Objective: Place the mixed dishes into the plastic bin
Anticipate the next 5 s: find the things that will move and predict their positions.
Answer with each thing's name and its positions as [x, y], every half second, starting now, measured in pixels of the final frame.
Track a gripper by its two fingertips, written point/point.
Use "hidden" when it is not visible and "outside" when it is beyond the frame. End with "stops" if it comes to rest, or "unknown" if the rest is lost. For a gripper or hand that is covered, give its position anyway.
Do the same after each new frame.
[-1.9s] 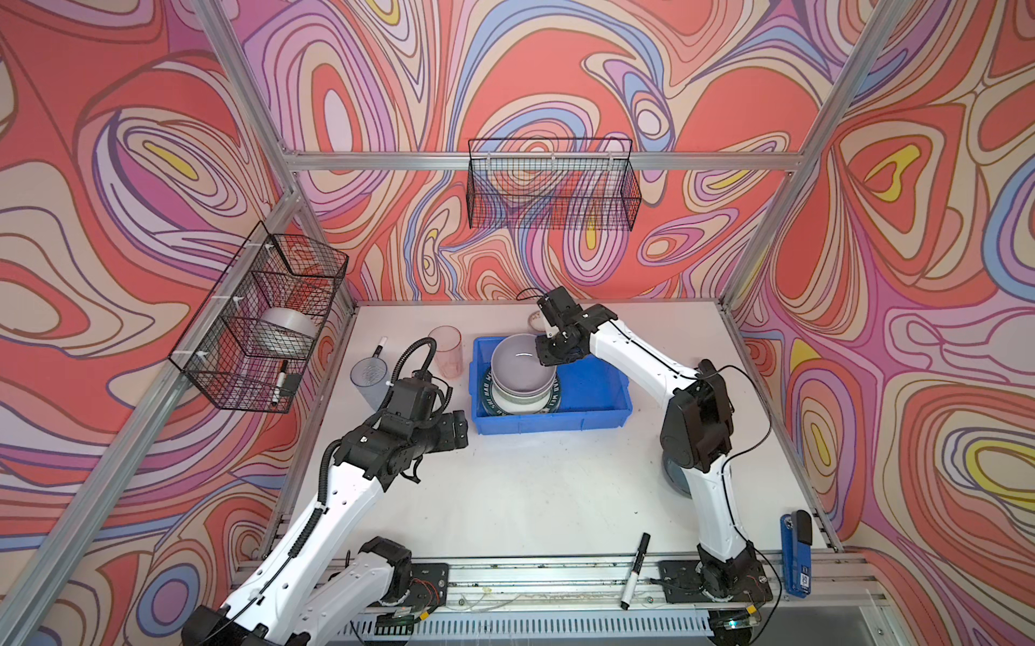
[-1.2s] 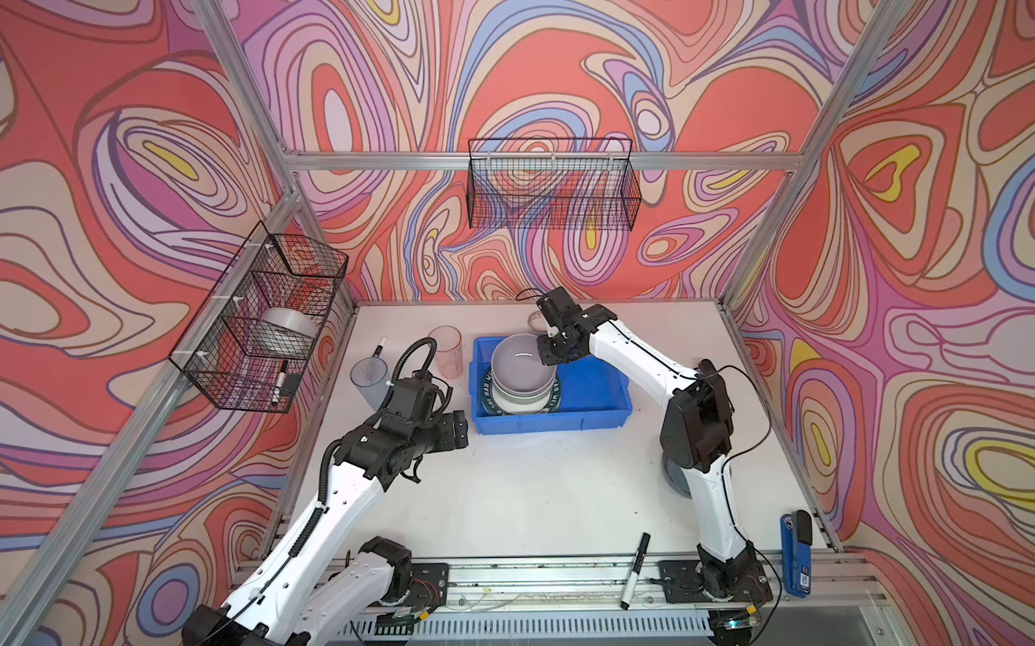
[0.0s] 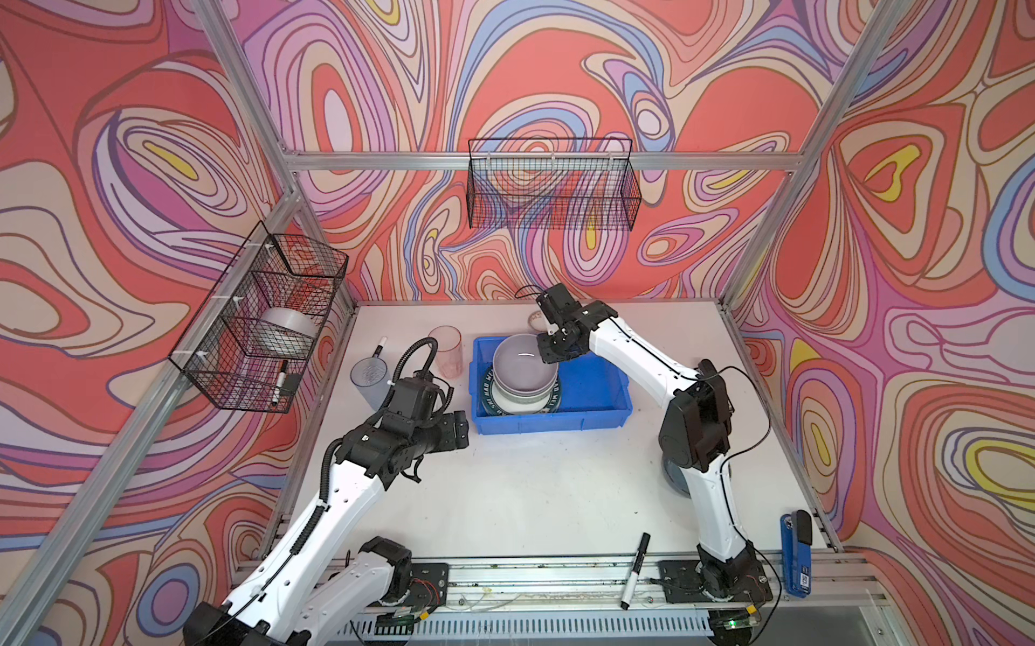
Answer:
dark blue bowl: [695, 467] [695, 467] [695, 467] [695, 467] [695, 467] [695, 467] [695, 467] [695, 467] [695, 467] [695, 467] [689, 439]
robot's right gripper: [547, 354]/[558, 352] [552, 353]/[554, 353] [554, 355]/[556, 354] [553, 356]/[555, 355] [554, 359]/[556, 358] [551, 359]/[557, 358] [577, 350]/[599, 347] [645, 432]/[671, 430] [655, 461]/[672, 462] [660, 462]/[664, 462] [664, 445]/[667, 446]

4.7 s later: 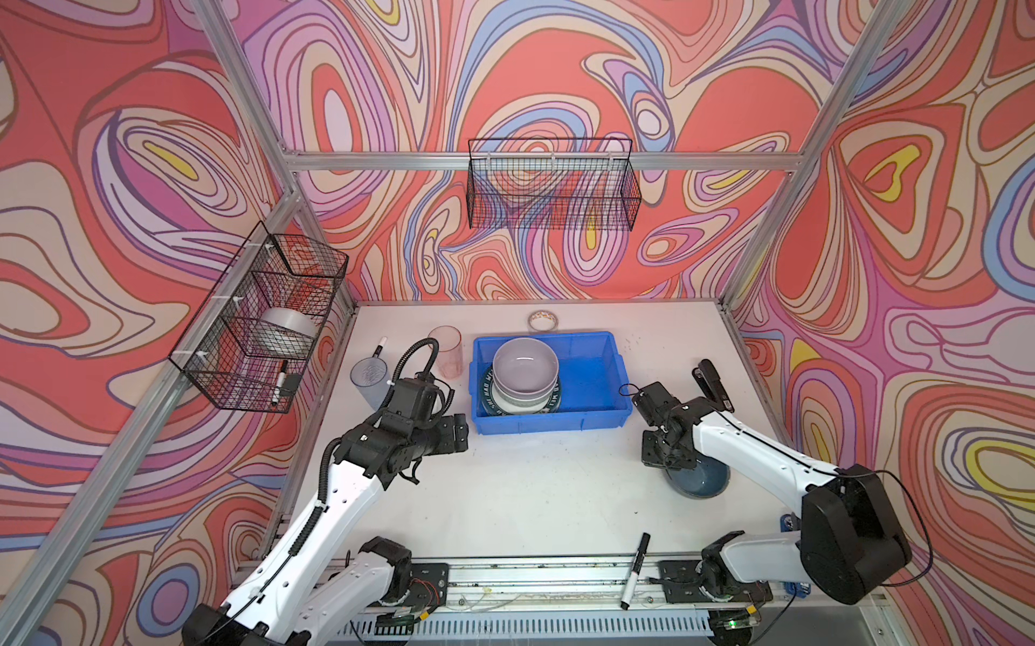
dark blue bowl: [695, 467] [685, 421] [674, 375] [591, 350] [557, 352] [536, 358] [527, 361] stops
robot's right gripper: [661, 461]/[664, 461] [666, 432]/[670, 433] [640, 372]/[644, 372] [567, 359]/[569, 358] [523, 376]/[525, 373] [519, 382]/[520, 379] [515, 385]/[515, 382] [517, 386]/[518, 383] [517, 389]/[519, 384] [514, 385]/[517, 376] [514, 373]/[526, 352]

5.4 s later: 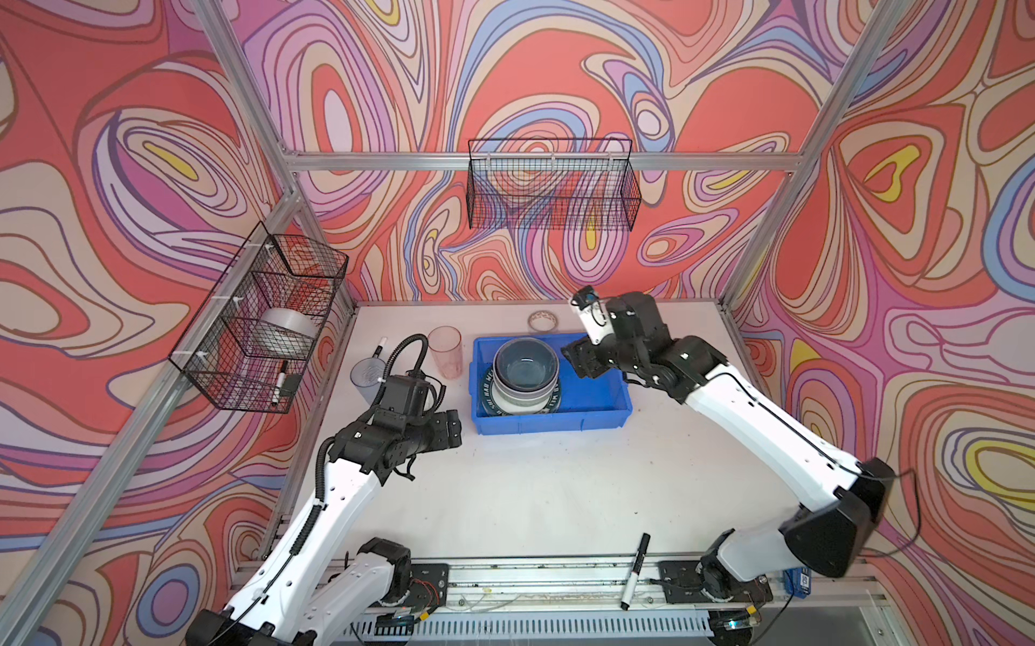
translucent blue-grey cup: [374, 383] hidden [374, 383] [374, 383] [374, 383] [374, 383] [375, 383] [378, 382] [383, 381] [391, 382] [399, 383]
robot's left gripper: [422, 431]/[459, 425] [390, 408]/[424, 393] [365, 408]/[393, 390] [353, 400]/[377, 383] [352, 398]/[372, 382] [356, 394]/[374, 379] [356, 386]/[377, 370] [365, 388]/[382, 375] [372, 385]/[377, 382] [379, 389]/[381, 388] [378, 392]/[380, 391]
robot's right gripper: [562, 351]/[589, 334] [606, 379]/[637, 372] [603, 400]/[632, 394] [604, 404]/[632, 398] [604, 413]/[631, 407] [600, 414]/[627, 408] [597, 416]/[623, 411] stops

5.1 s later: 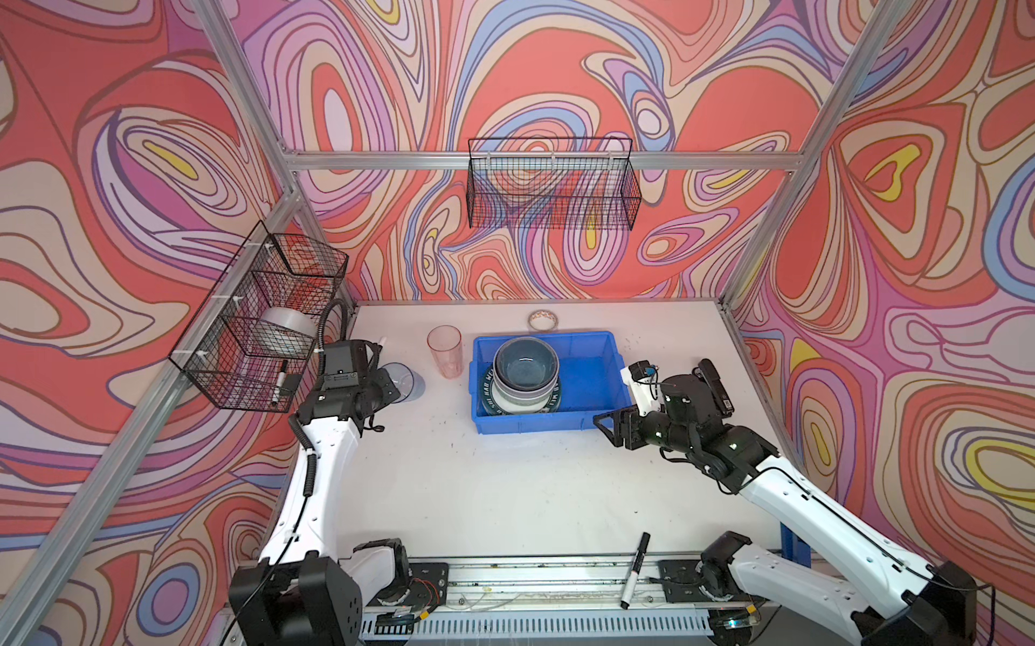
translucent blue-grey cup: [401, 383] [451, 377] [502, 370] [536, 368] [546, 370] [550, 372] [550, 373] [550, 375] [559, 370] [583, 359] [600, 352]
robot's left gripper: [380, 391]/[382, 390] [435, 370]/[436, 370] [493, 361]/[495, 361] [503, 359]/[504, 359] [514, 360]/[516, 361] [518, 358]/[520, 358] [523, 361]/[529, 363] [525, 370]/[540, 372] [511, 391]/[535, 396] [464, 406]/[490, 405] [457, 415]/[482, 413]
robot's right gripper: [594, 420]/[616, 414] [592, 391]/[609, 385] [563, 389]/[579, 383] [550, 373]/[566, 368] [541, 363]/[558, 360] [549, 359]/[555, 359] [554, 364]/[558, 363] [558, 368]/[560, 368] [570, 372]/[572, 371] [618, 346]/[620, 345] [620, 349]/[622, 349]

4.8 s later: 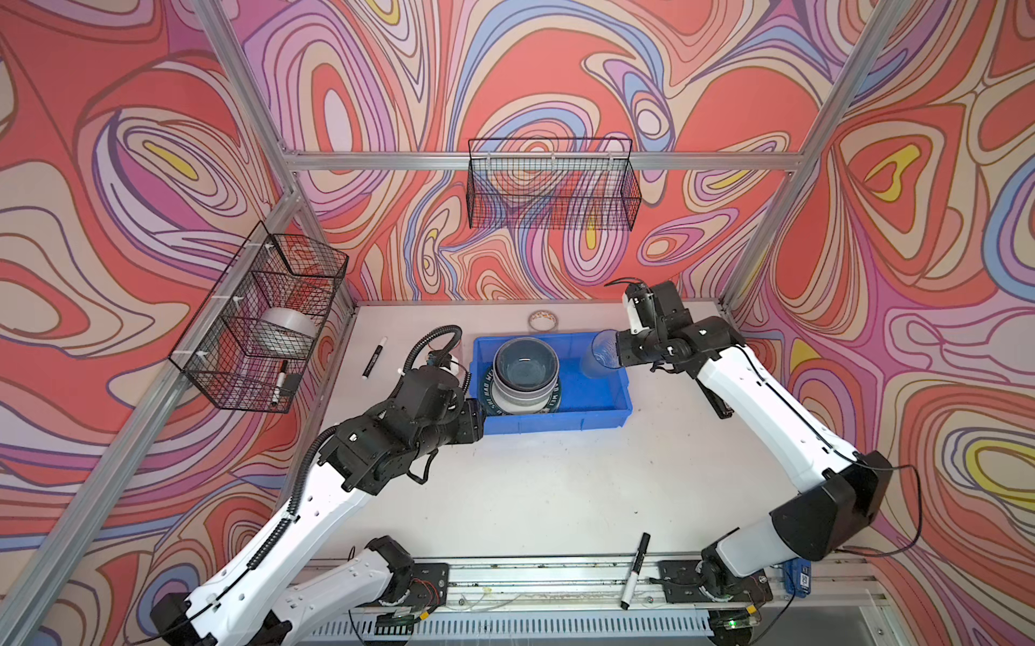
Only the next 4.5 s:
robot's left gripper: [460, 412]/[485, 411] [453, 418]/[479, 415] [450, 420]/[476, 417] [448, 421]/[474, 417] [446, 419]/[471, 415] [429, 396]/[453, 389] [424, 364]/[445, 355] [427, 341]/[444, 333] [423, 345]/[439, 341] [430, 352]/[436, 351]
robot's right gripper: [625, 346]/[627, 346] [614, 346]/[616, 346] [612, 341]/[614, 341] [614, 341]/[617, 340] [609, 336]/[626, 335] [612, 327]/[636, 327] [613, 366]/[635, 367] [613, 384]/[633, 385] stops

